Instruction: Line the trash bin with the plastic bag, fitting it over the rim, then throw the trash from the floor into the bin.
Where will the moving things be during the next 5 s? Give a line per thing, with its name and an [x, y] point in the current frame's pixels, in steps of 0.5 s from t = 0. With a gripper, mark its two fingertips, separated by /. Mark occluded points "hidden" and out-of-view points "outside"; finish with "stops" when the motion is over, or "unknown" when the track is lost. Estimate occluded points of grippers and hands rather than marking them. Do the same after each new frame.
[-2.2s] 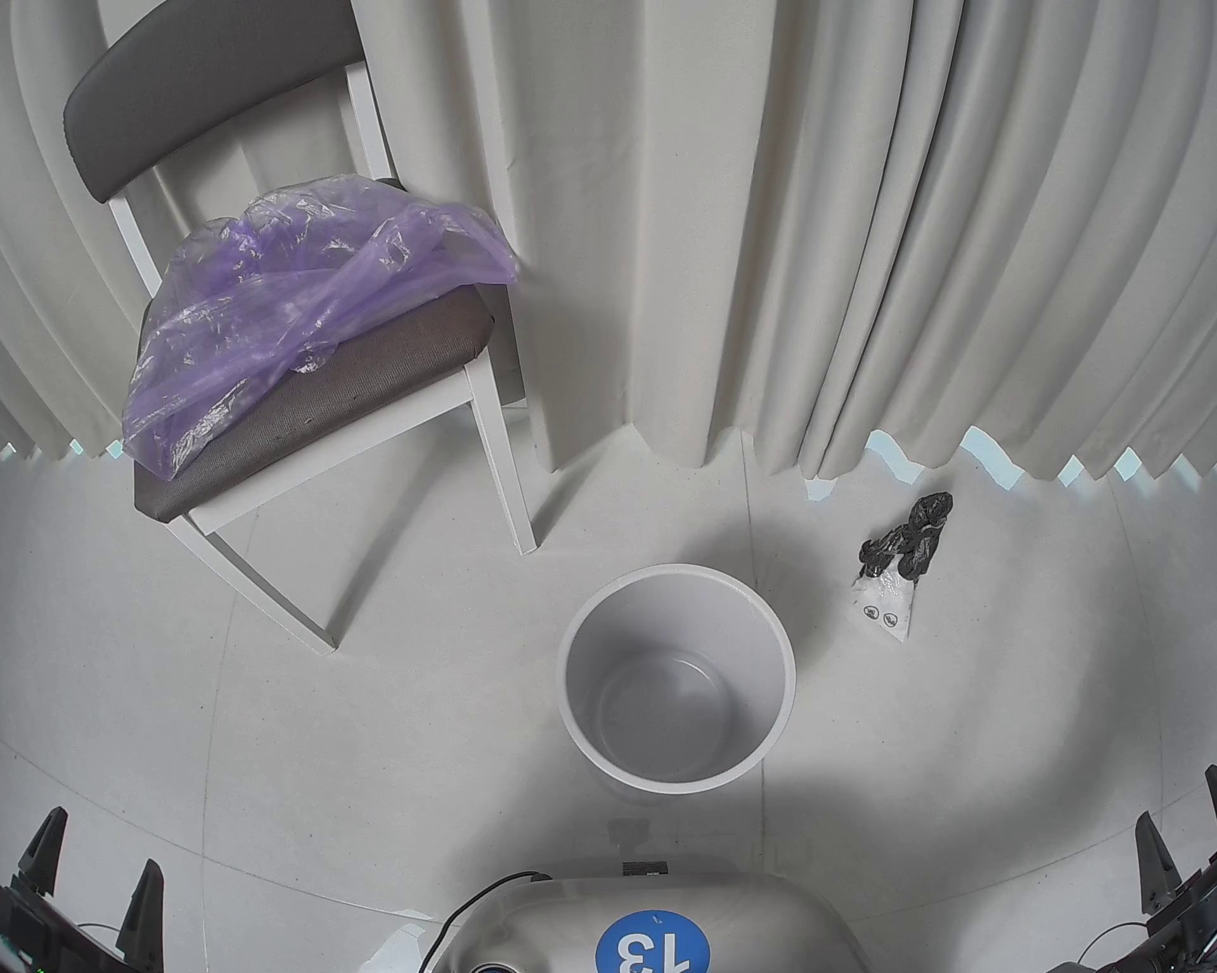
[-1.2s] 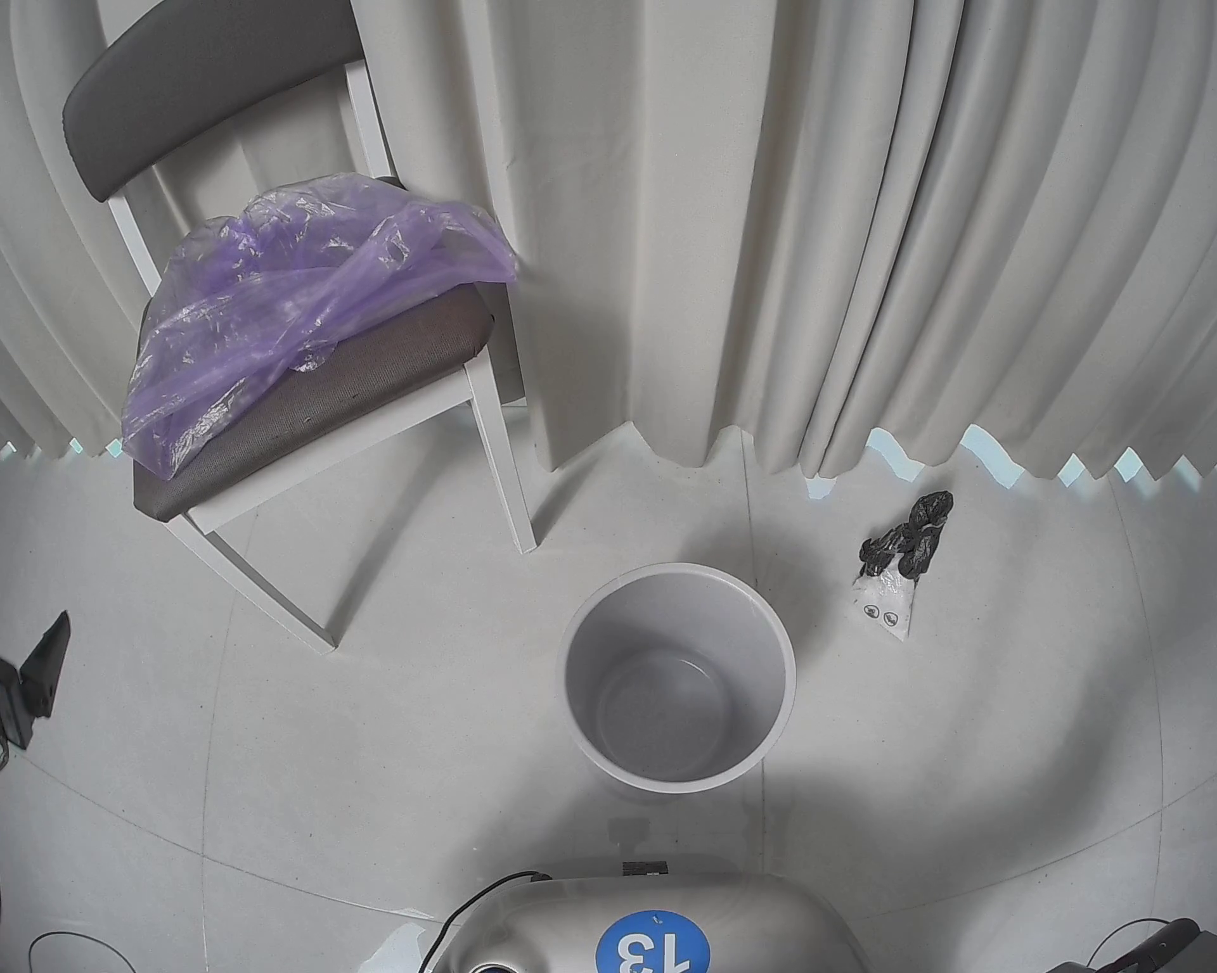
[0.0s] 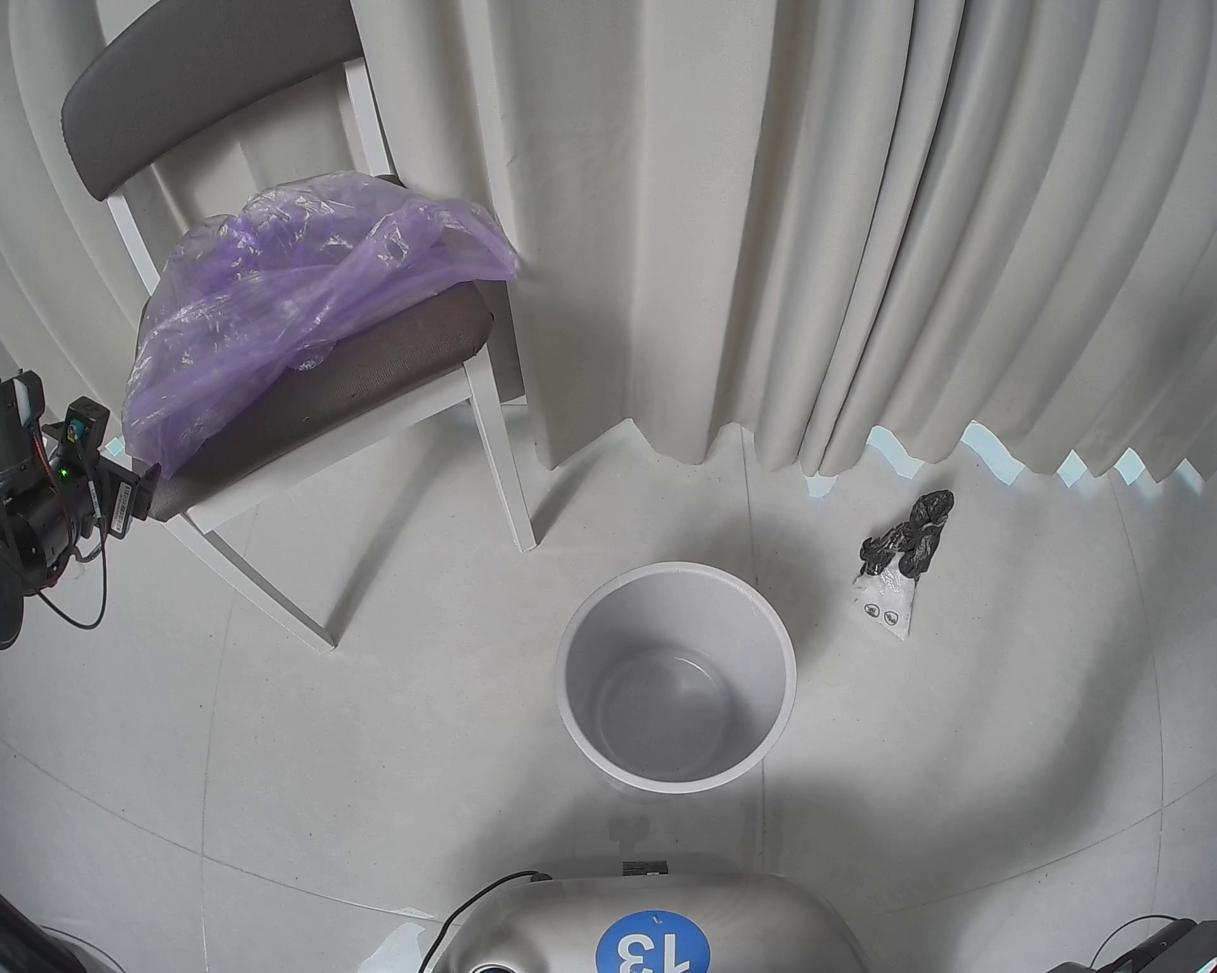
purple plastic bag: [295, 298] [295, 298] [295, 298] [295, 298] [295, 298] [295, 298] [295, 298] [295, 298] [296, 297] [298, 294] [309, 268]
robot's left gripper: [80, 433]/[156, 478] [80, 401]/[159, 438] [78, 388]/[158, 419] [61, 390]/[146, 415] [56, 417]/[145, 434] [58, 439]/[144, 451] [66, 429]/[151, 436] [81, 413]/[158, 418] [130, 421]/[135, 421] [139, 389]/[143, 389] [168, 235]/[173, 234]
robot's right gripper: outside outside outside outside outside outside outside outside outside outside [1181, 352]/[1215, 385]

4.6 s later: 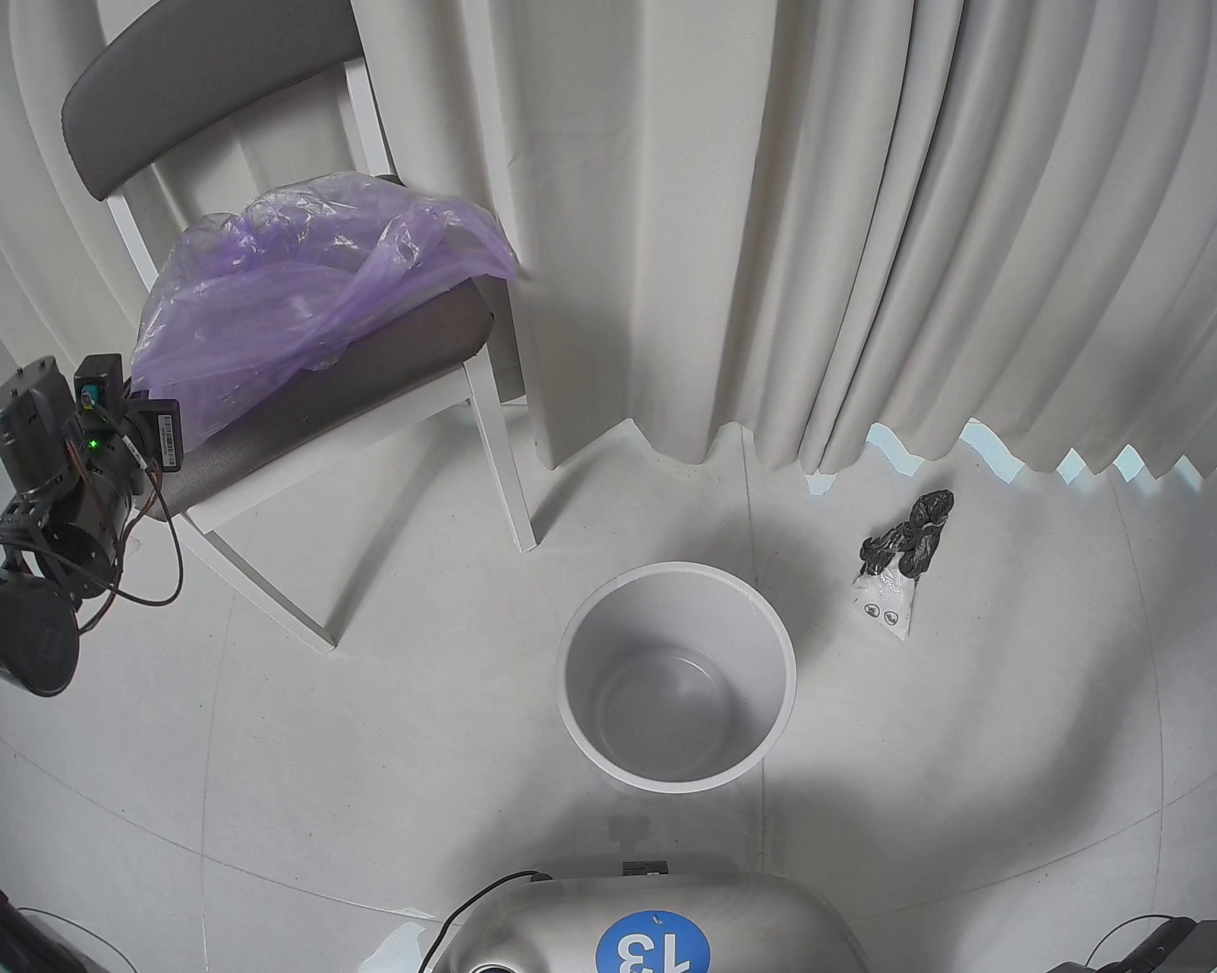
purple plastic bag: [299, 293] [311, 258] [326, 242] [345, 249] [365, 257] [341, 292] [317, 304] [325, 289] [339, 275] [343, 277] [341, 285]
robot's left gripper: [147, 383]/[152, 383] [174, 201]/[180, 200] [213, 62]/[219, 60] [250, 10]/[257, 7] outside outside outside outside stops
robot's right gripper: outside [1151, 344]/[1194, 383] [936, 489]/[1020, 474] [790, 542]/[907, 514] [677, 535]/[813, 513] [601, 501]/[743, 492] [515, 508]/[661, 495] [464, 512]/[610, 499] [481, 456]/[612, 458] [514, 427]/[636, 440] [527, 470]/[646, 480]

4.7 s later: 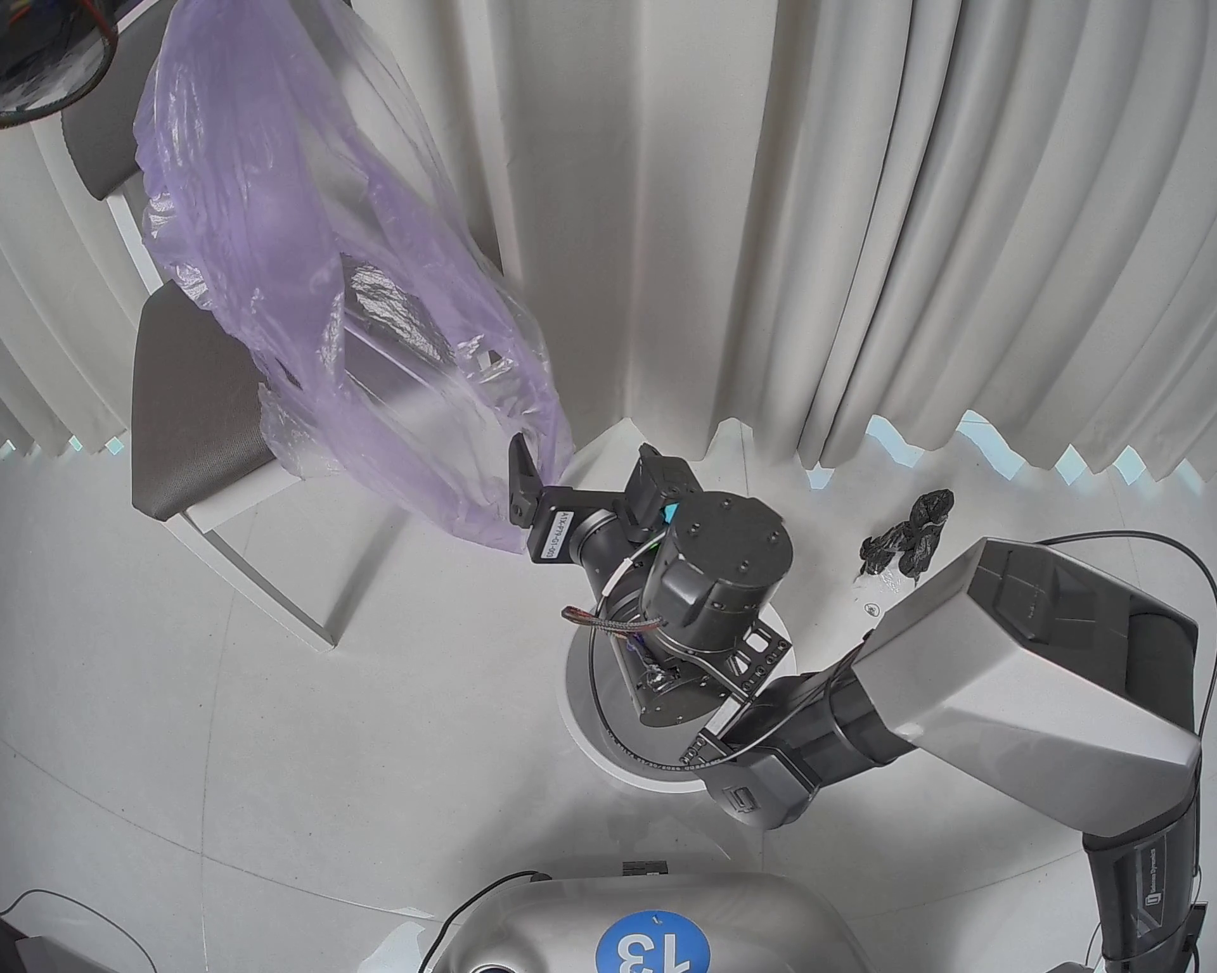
purple plastic bag: [340, 281] [342, 287] [342, 287] [372, 285] [445, 355] [555, 517] [639, 545] [681, 580] [702, 629] [724, 684] [687, 730]
robot's left gripper: outside outside outside outside [276, 96]/[283, 95] [365, 326]/[371, 329] [533, 370]/[541, 373] [679, 493]/[688, 495] [711, 556]/[718, 556] [738, 635]/[745, 636] [675, 701]/[681, 702]
robot's right gripper: [521, 441]/[641, 454] [525, 482]/[644, 490] [516, 511]/[635, 514] [576, 523]/[589, 523] [651, 534]/[657, 534] [800, 575]/[806, 573] [824, 509]/[830, 507] [752, 491]/[759, 487] [762, 547]/[768, 544] [763, 628]/[768, 624] [684, 711]/[689, 708]

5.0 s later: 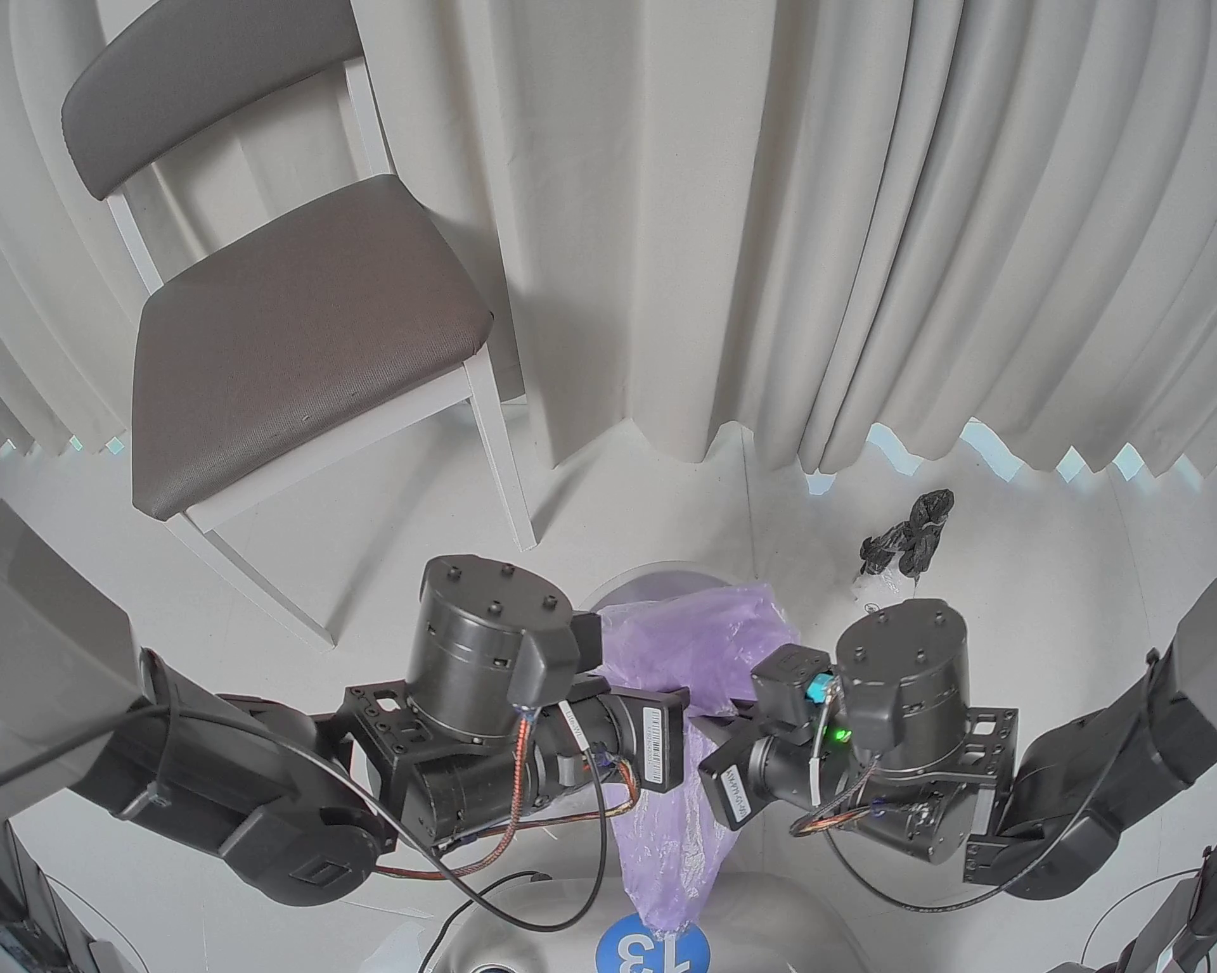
purple plastic bag: [687, 730] [646, 707] [679, 694] [692, 686] [698, 690] [709, 679] [710, 678] [684, 696] [669, 698] [682, 685] [683, 701]
robot's left gripper: [675, 701]/[681, 702] [671, 648]/[677, 648] [701, 640]/[707, 641] [682, 647]/[687, 647] [650, 666]/[655, 666] [625, 661]/[629, 661] [626, 678]/[631, 678] [559, 668]/[563, 669] [529, 645]/[533, 645] [522, 665]/[525, 666] [517, 680]/[521, 681]
robot's right gripper: [684, 711]/[689, 708] [654, 678]/[659, 675] [734, 640]/[739, 638] [776, 643]/[780, 641] [793, 657]/[797, 655] [820, 632]/[824, 630] [840, 610]/[844, 608] [752, 686]/[756, 683] [810, 631]/[814, 629] [856, 626]/[860, 623] [866, 695]/[870, 692]

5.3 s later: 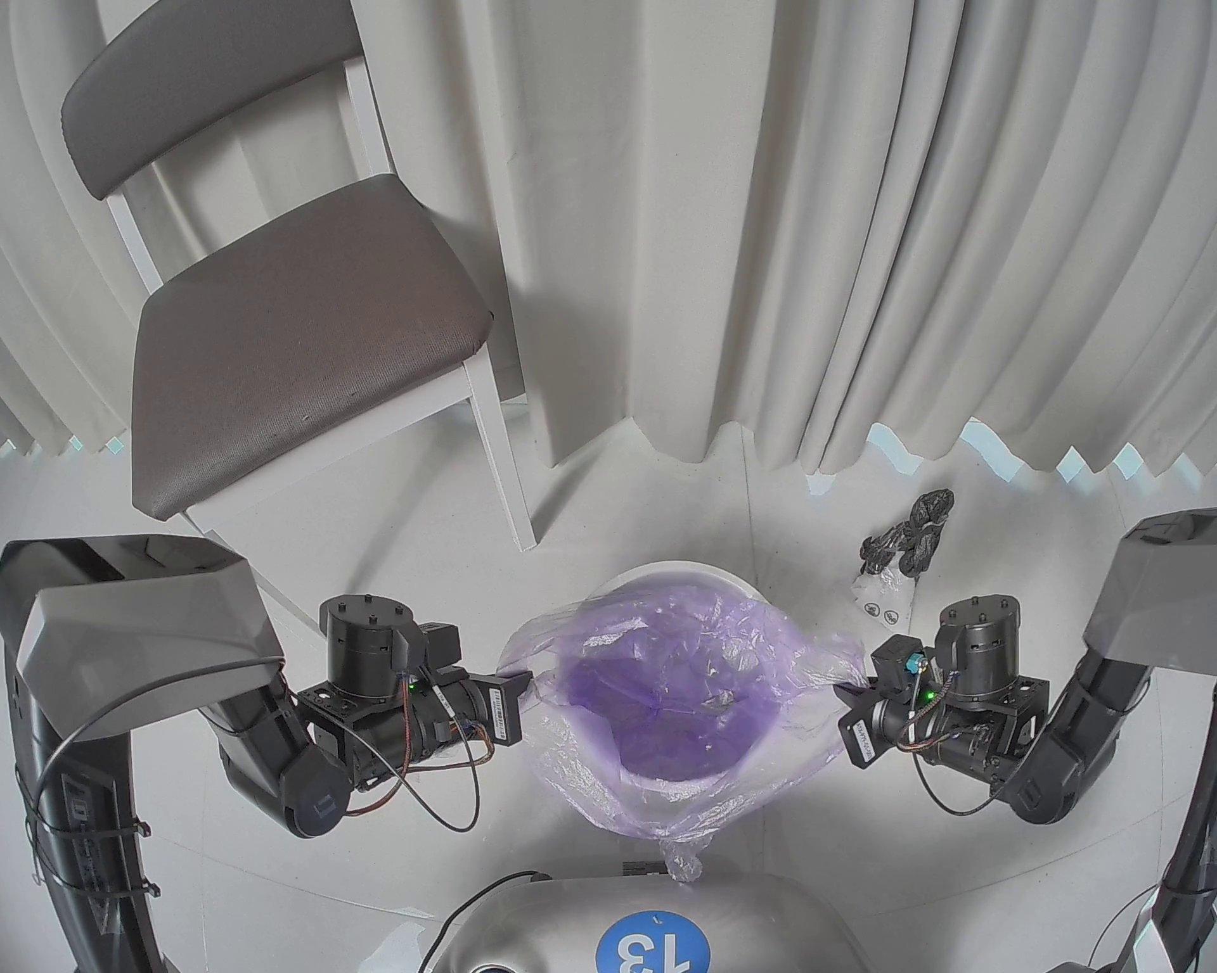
robot's left gripper: [530, 678]/[534, 678] [512, 660]/[516, 661] [520, 668]/[524, 669] [524, 676]/[528, 677] [529, 682]/[533, 683] [531, 686]/[535, 687] [529, 687]/[533, 688] [493, 684]/[568, 705] [454, 680]/[524, 715] [446, 659]/[516, 694] [445, 657]/[516, 692]
robot's right gripper: [832, 686]/[836, 683] [821, 713]/[825, 710] [812, 703]/[815, 701] [799, 744]/[865, 674] [815, 711]/[882, 630] [790, 618]/[875, 551] [780, 654]/[857, 579] [747, 660]/[814, 572] [675, 654]/[720, 556] [672, 681]/[712, 587] [676, 652]/[693, 614]

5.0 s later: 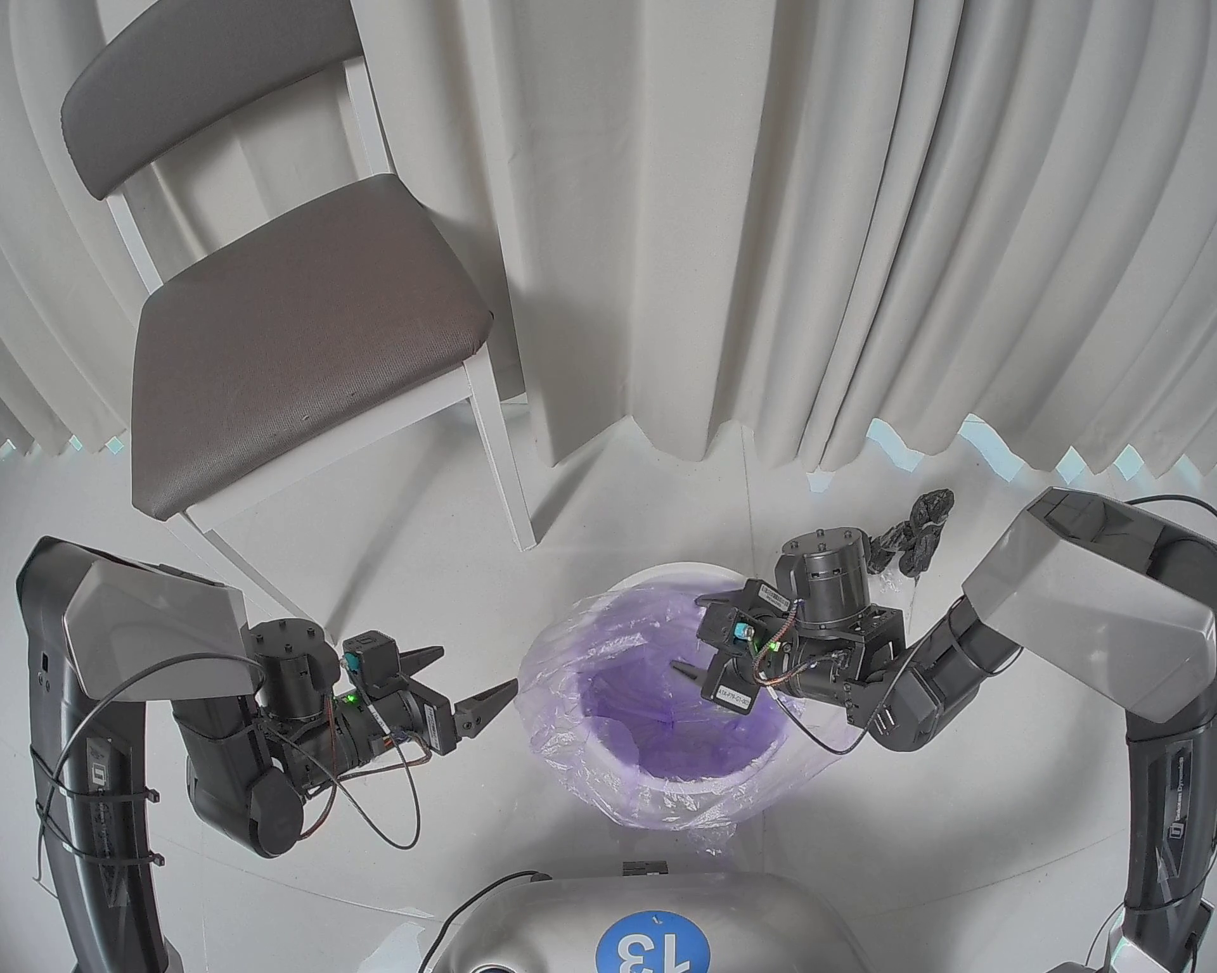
purple plastic bag: [685, 705] [687, 699] [704, 667] [698, 666] [693, 677] [696, 677] [696, 677] [694, 678] [691, 683] [691, 691] [692, 697]
robot's left gripper: [445, 657]/[516, 692] [445, 654]/[516, 689] [448, 654]/[519, 689] [449, 652]/[520, 687] [461, 629]/[541, 655] [497, 621]/[584, 642] [491, 619]/[574, 634] [479, 611]/[559, 619] [480, 626]/[559, 635] [487, 650]/[564, 660] [491, 663]/[567, 674]
robot's right gripper: [676, 652]/[693, 614] [693, 598]/[695, 593] [708, 518]/[710, 514] [659, 542]/[706, 465] [673, 550]/[739, 478] [773, 592]/[834, 520] [760, 578]/[821, 511] [757, 555]/[820, 494] [746, 548]/[811, 494] [743, 556]/[807, 504] [747, 560]/[811, 510]

